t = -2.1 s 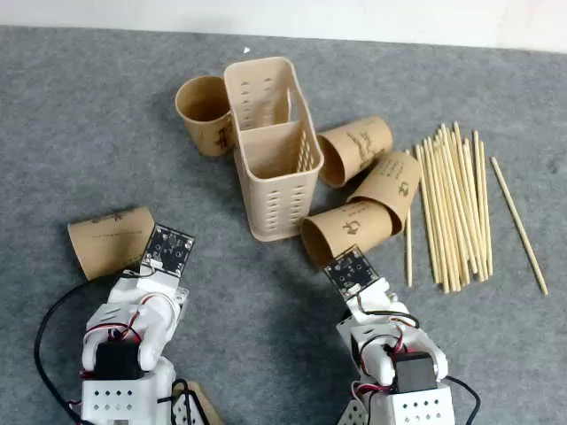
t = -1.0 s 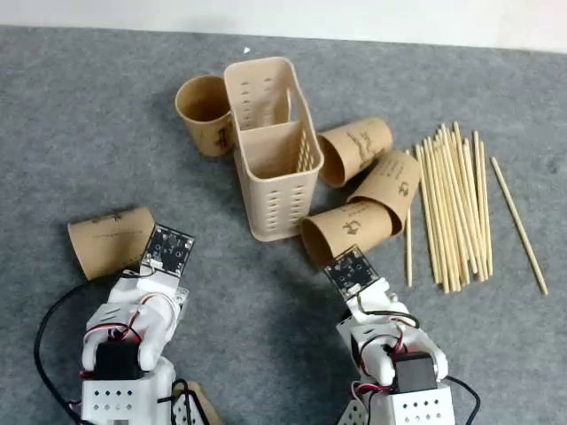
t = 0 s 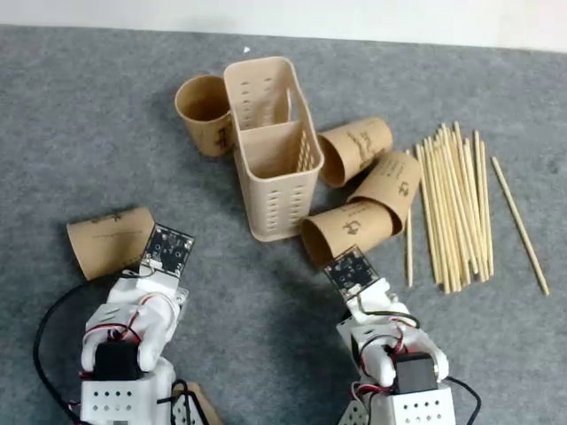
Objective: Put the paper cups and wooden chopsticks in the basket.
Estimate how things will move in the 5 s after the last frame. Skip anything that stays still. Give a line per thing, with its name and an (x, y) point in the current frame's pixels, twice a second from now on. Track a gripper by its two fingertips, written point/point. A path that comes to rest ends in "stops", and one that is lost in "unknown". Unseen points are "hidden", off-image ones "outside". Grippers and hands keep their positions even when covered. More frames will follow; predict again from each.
brown paper cup: (113, 243) (113, 243) (113, 243) (113, 243) (113, 243) (118, 218) (124, 185) (124, 185) (133, 187) (151, 200) (164, 208)
left gripper: (170, 289)/(161, 286) (170, 289)/(161, 286) (136, 248)/(121, 248) (102, 207)/(81, 210) (90, 236)/(63, 240) (111, 244)/(69, 237) (144, 225)/(84, 207) (119, 189)/(67, 187) (122, 167)/(78, 174) (153, 174)/(112, 176) (174, 187)/(149, 182)
right gripper: (349, 308)/(357, 305) (349, 308)/(357, 305) (365, 293)/(374, 290) (381, 278)/(391, 276) (383, 286)/(394, 285) (379, 294)/(390, 292) (374, 296)/(384, 294) stops

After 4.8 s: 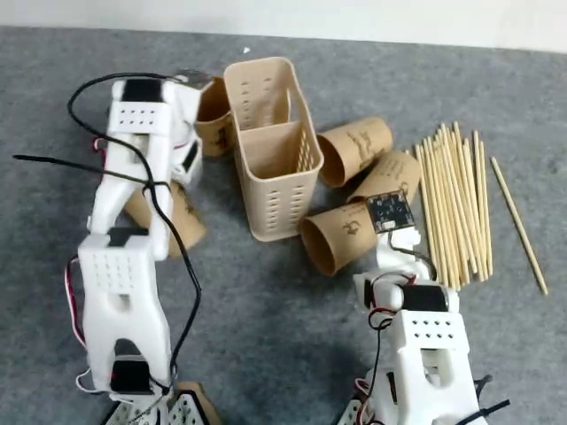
brown paper cup: (166, 214) (172, 183) (210, 120) (248, 57) (256, 56) hidden (264, 99) stops
brown paper cup: (207, 115) (207, 115) hidden hidden hidden hidden (207, 115) (207, 115) (203, 111) (242, 73) (272, 55)
left gripper: (170, 184)/(133, 181) (188, 177)/(177, 170) (220, 127)/(210, 122) (253, 78)/(244, 74) (262, 78)/(249, 73) (264, 83)/(234, 75) (164, 80)/(137, 79) (183, 104)/(151, 104) (185, 109)/(170, 109) (215, 73)/(206, 72) (224, 54)/(210, 51)

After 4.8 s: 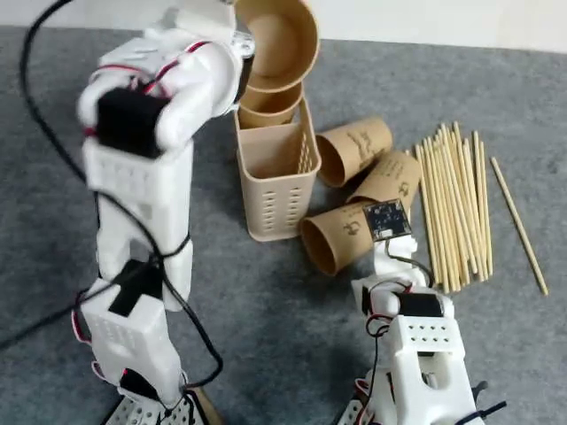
brown paper cup: (274, 43) (270, 69) (267, 94) stops
brown paper cup: (346, 236) (346, 236) (346, 236) (346, 236) (346, 236) (346, 236) (346, 236) (346, 236) (350, 237) (367, 226) (386, 243)
left gripper: (239, 44)/(230, 42) (206, 64)/(186, 60) (173, 84)/(142, 78) (173, 172)/(152, 167) (174, 245)/(160, 242) (175, 253)/(163, 251) stops
right gripper: (372, 301)/(383, 299) (377, 301)/(388, 299) (382, 300)/(392, 299) (377, 271)/(390, 270) (371, 252)/(385, 250) (355, 270)/(377, 258) (339, 269)/(398, 229) (327, 257)/(375, 216) (335, 254)/(368, 215) (366, 236)/(389, 209) (393, 212)/(410, 198)

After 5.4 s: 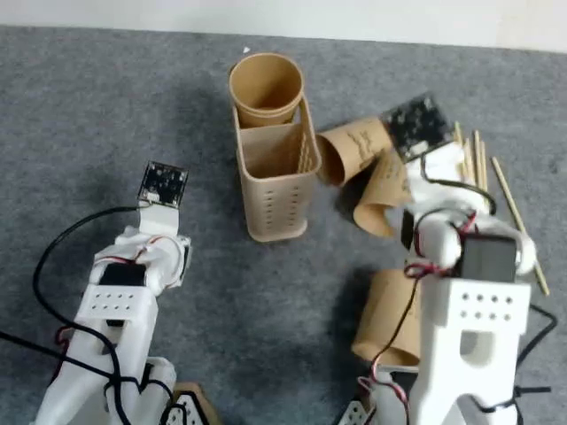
brown paper cup: (389, 192) (389, 192) (388, 192) (387, 192) (388, 192) (391, 188) (396, 169) (397, 162) (395, 168) (398, 162) (391, 116)
right gripper: (403, 212)/(418, 204) (400, 237)/(415, 227) (386, 228)/(422, 193) (383, 219)/(439, 164) (382, 223)/(437, 172) (385, 216)/(440, 164) (405, 178)/(442, 151) (419, 154)/(447, 146) (419, 158)/(444, 155) (413, 162)/(430, 162) (415, 121)/(427, 118)

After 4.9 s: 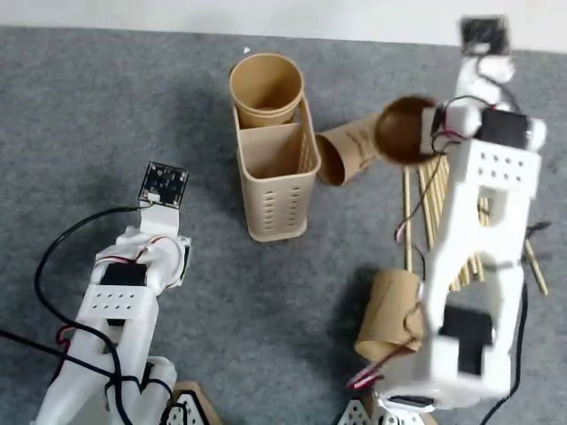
brown paper cup: (389, 318) (389, 318) (389, 318) (389, 318) (389, 318) (389, 317) (390, 315) (408, 311) (412, 310) (412, 310) (414, 278)
brown paper cup: (409, 131) (320, 56) (284, 87) (267, 85) stops
wooden chopstick: (408, 218) hidden (408, 218) (408, 218) (408, 218) (408, 218) (408, 218) (409, 214) (409, 212) (409, 212) (410, 194)
right gripper: (429, 138)/(440, 137) (359, 55)/(374, 43) (312, 83)/(325, 77) (290, 79)/(304, 74) (309, 96)/(332, 88) (395, 190)/(417, 177) (376, 299)/(399, 282) (406, 259)/(426, 249) (432, 243)/(452, 233) (395, 335)/(418, 317) (403, 296)/(441, 265)

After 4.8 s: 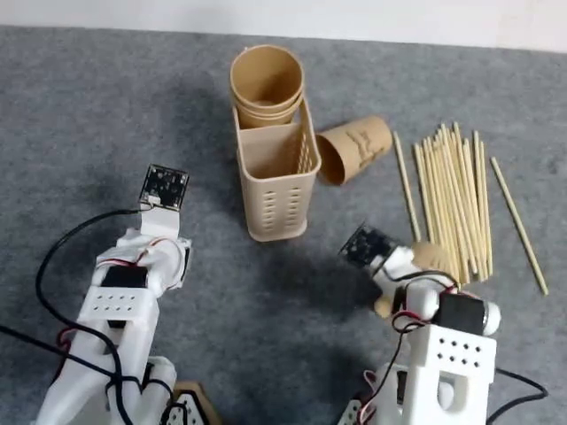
brown paper cup: (415, 287) (412, 266) (420, 237) (431, 181) (363, 134) (296, 87) (268, 75) (268, 80) stops
right gripper: (400, 310)/(430, 288) (408, 274)/(459, 230) (423, 246)/(471, 214) (447, 193)/(464, 184) (386, 141)/(405, 128) (324, 88)/(346, 72) (313, 80)/(344, 61) (363, 132)/(391, 117) (361, 173)/(401, 148) (336, 179)/(390, 144) (349, 164)/(389, 137)

